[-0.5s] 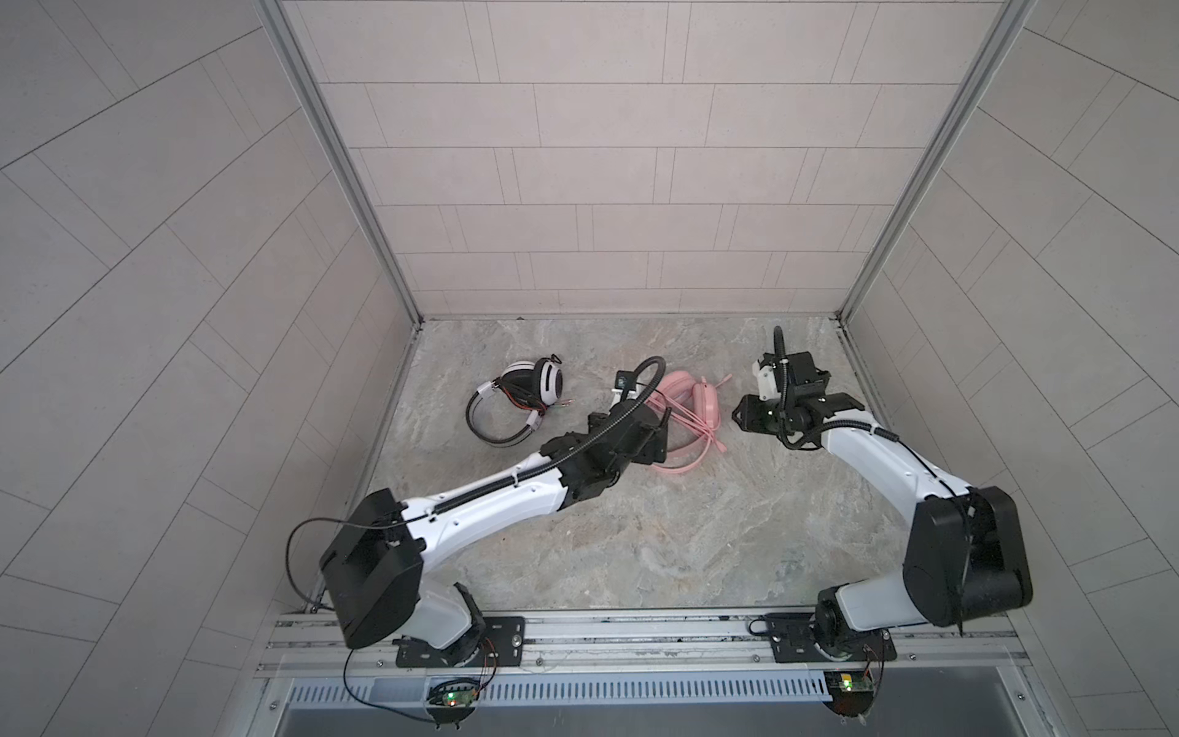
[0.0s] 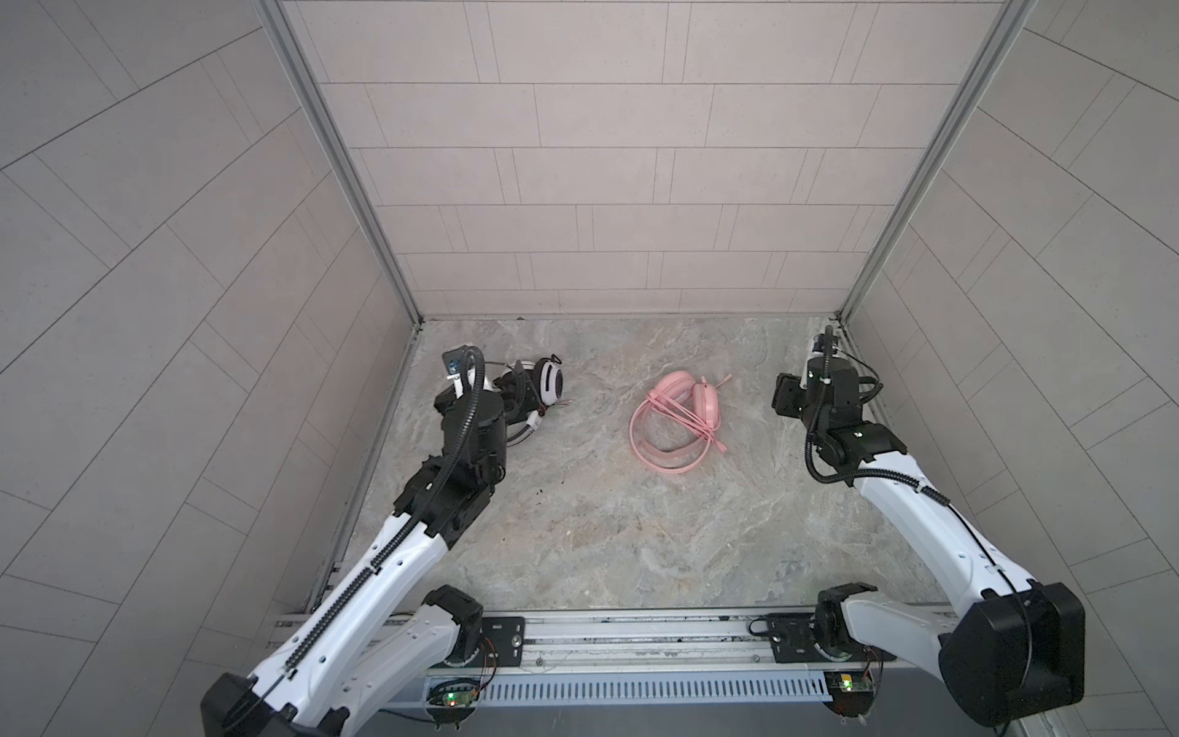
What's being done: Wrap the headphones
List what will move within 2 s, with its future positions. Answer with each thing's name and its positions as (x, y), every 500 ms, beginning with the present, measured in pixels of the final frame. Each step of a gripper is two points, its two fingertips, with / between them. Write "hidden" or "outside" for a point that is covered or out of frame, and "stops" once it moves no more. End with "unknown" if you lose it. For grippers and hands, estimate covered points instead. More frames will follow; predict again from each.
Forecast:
left gripper: (521, 394)/(510, 380) (488, 454)/(494, 445) (472, 475)/(488, 472) (480, 449)/(495, 449) (481, 442)/(497, 442)
right gripper: (799, 409)/(801, 396) (797, 432)/(806, 426) (793, 446)/(806, 446) (787, 443)/(800, 445) (785, 439)/(798, 440)

